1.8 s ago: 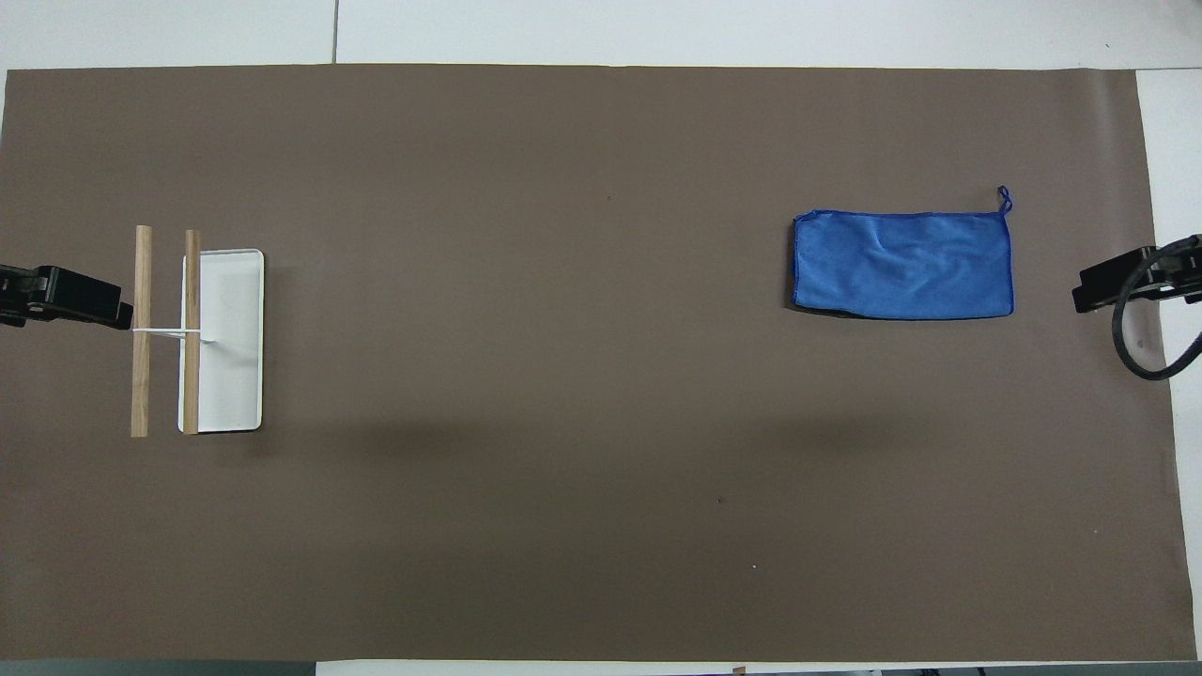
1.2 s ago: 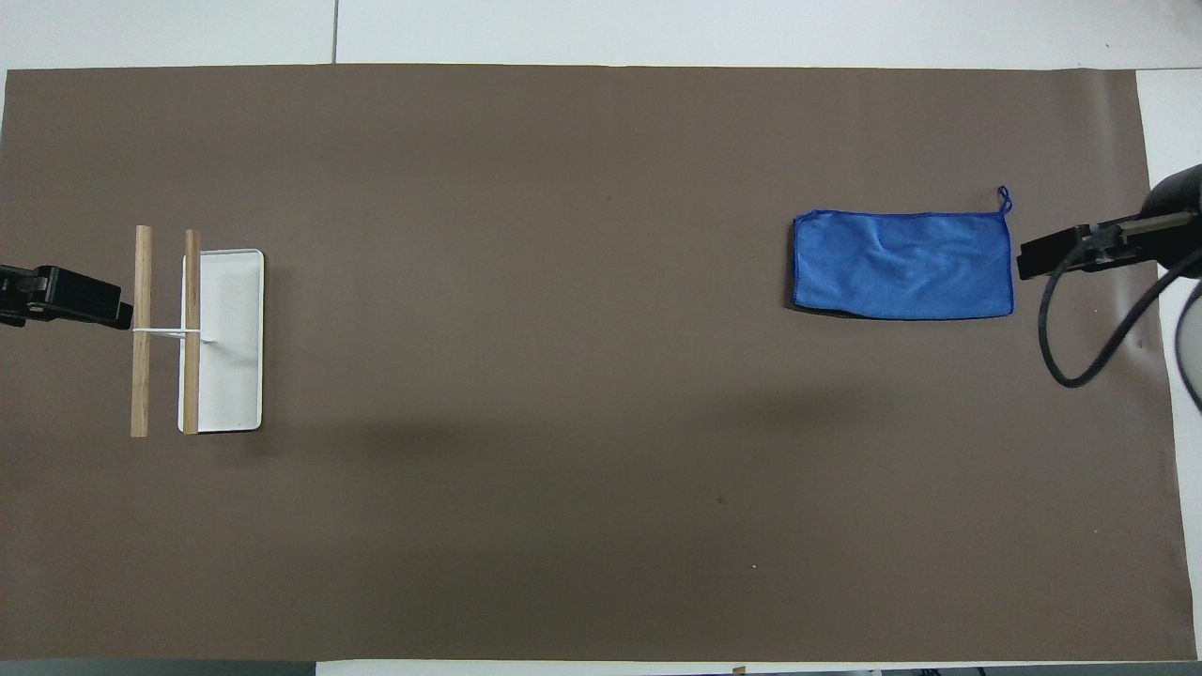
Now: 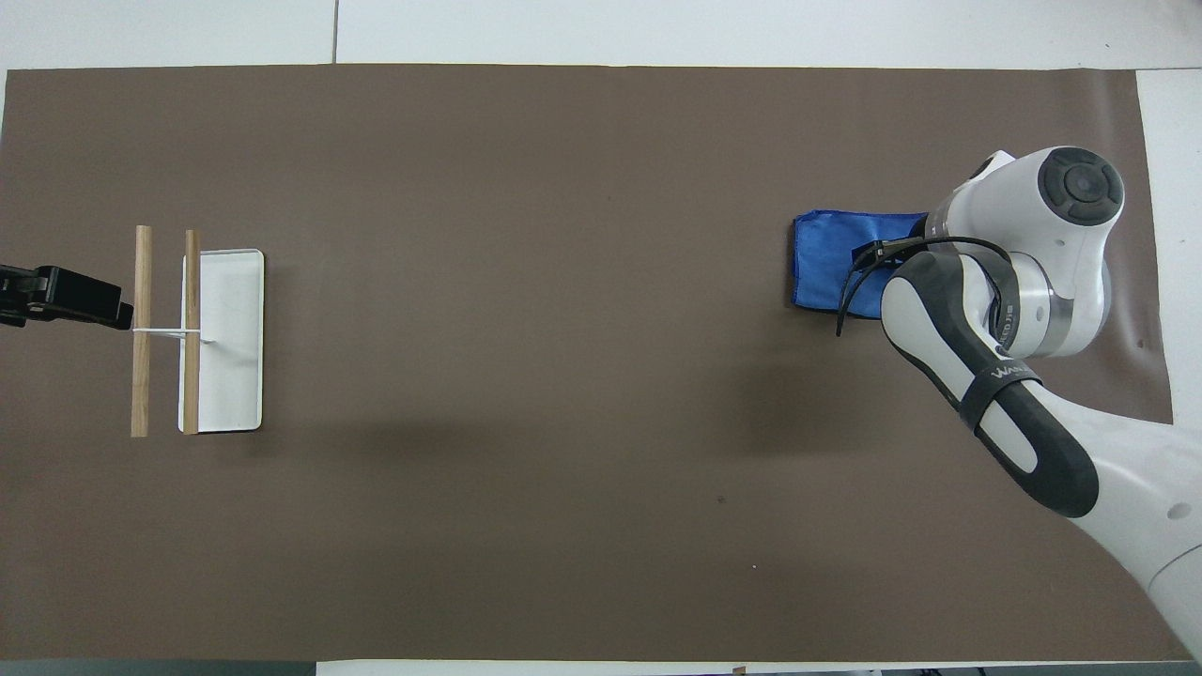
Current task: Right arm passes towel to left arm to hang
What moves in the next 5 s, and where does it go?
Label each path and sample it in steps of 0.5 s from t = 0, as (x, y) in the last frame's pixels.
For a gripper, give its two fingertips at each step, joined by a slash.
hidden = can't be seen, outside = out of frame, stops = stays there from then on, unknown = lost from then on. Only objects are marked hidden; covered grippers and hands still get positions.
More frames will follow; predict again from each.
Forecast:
blue towel: (903, 265) (899, 263) (895, 260) (889, 254) (788, 256) (678, 261) (459, 298) (396, 295) stops
robot's left gripper: (121, 317)/(22, 316) (121, 317)/(22, 316) (121, 317)/(22, 316) (121, 317)/(22, 316) (121, 317)/(22, 316) (123, 322)/(24, 321) (211, 305)/(127, 326) (332, 263)/(282, 317) (398, 241)/(357, 302) (393, 247)/(387, 259) (379, 242)/(378, 243)
robot's right gripper: (925, 257)/(861, 263) (918, 264)/(857, 270) (899, 266)/(881, 267) (908, 246)/(903, 247) (858, 232)/(852, 232) (693, 246)/(687, 243) (473, 288)/(468, 282) (420, 286)/(416, 279) (420, 285)/(417, 278) (421, 287)/(418, 280) (429, 291)/(418, 272)

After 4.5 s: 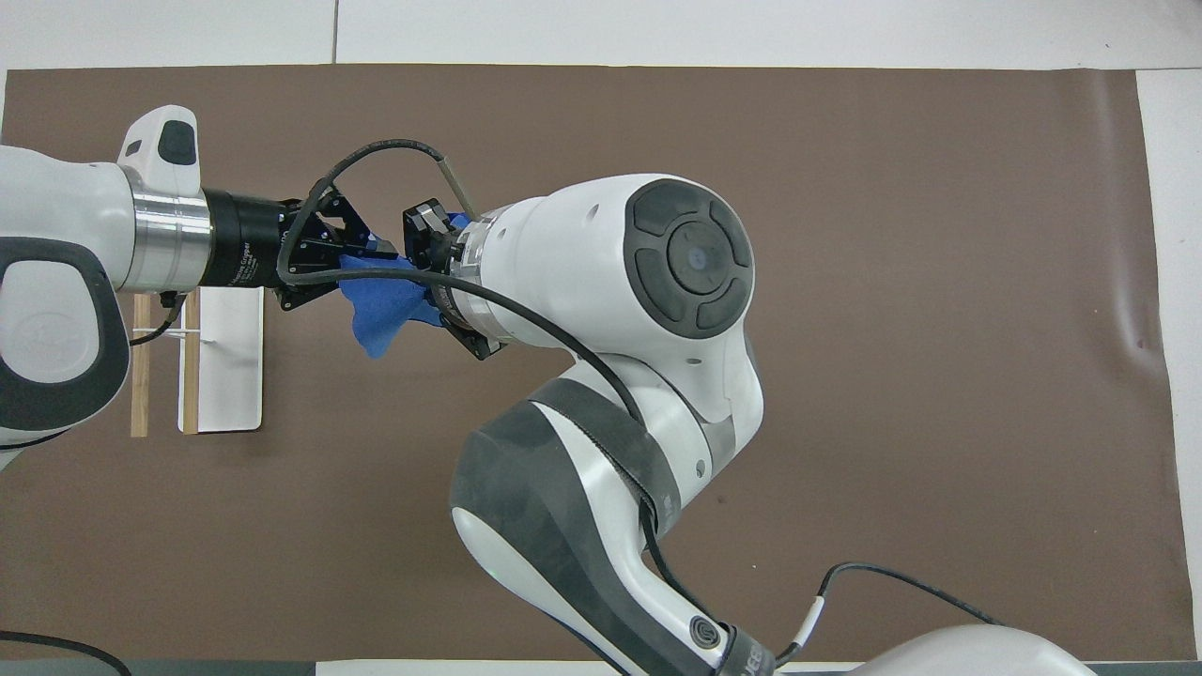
blue towel: (396, 295) (393, 297) (329, 266) (237, 266) (181, 272) (156, 277) (158, 281) (183, 282) (193, 282) stops
robot's left gripper: (390, 248)/(386, 256) (377, 241)/(376, 242) (300, 224)/(300, 225) (178, 215)/(178, 216) (75, 245)/(75, 246) (12, 268)/(12, 269) (4, 287)/(4, 288) outside/(4, 321) (14, 233)/outside (191, 238)/(113, 271) (143, 250)/(47, 268)
robot's right gripper: (421, 287)/(418, 280) (432, 293)/(419, 270) (654, 274)/(576, 232) (931, 222)/(841, 214) (1108, 234)/(1002, 237) (1127, 256)/(1028, 266) (1174, 292)/(1074, 298) (1194, 310)/(1094, 312) (1196, 299)/(1095, 301) outside/(1106, 310) outside/(1104, 310)

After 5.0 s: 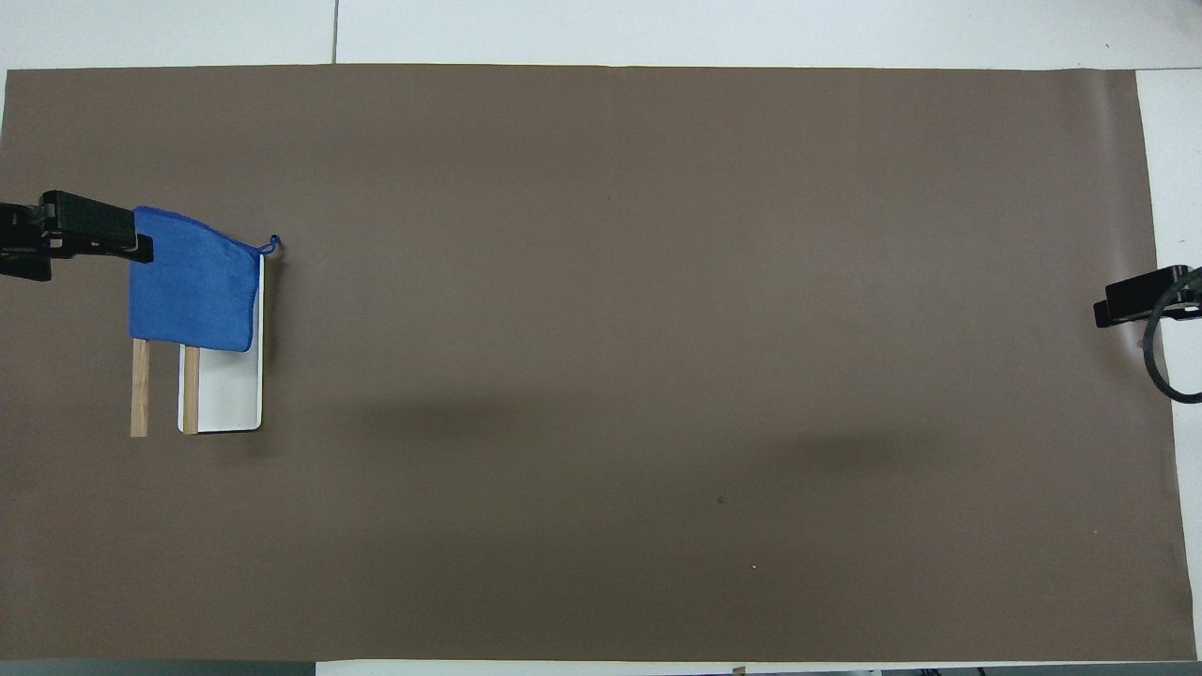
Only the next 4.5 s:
robot's left gripper: (142, 251)/(46, 269) (151, 285)/(55, 296) (137, 311)/(36, 317) (130, 312)/(27, 317) (124, 313)/(21, 317) (95, 317)/outside (95, 317)/outside (77, 317)/outside (111, 282)/(9, 287) (132, 269)/(33, 273)

